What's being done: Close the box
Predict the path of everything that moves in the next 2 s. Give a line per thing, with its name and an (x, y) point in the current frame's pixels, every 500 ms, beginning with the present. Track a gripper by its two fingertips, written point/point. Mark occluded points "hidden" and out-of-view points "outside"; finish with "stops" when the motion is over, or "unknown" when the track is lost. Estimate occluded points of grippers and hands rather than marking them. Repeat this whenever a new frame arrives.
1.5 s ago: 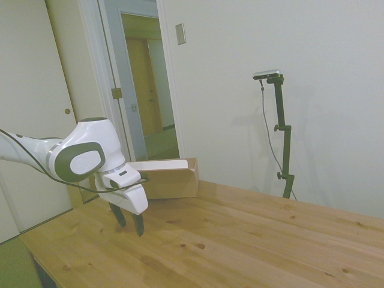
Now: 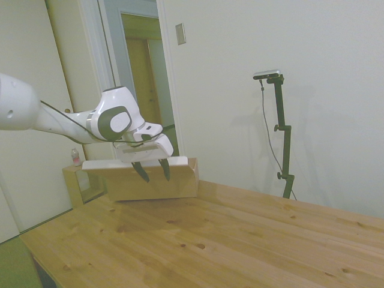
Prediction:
brown cardboard box with lid: (146, 178) (146, 167) (148, 166) (148, 166) (154, 176)
gripper: (168, 177)/(149, 179) (174, 145)/(157, 149) (182, 144)/(165, 147) (172, 137)/(156, 142) (180, 135)/(165, 140)

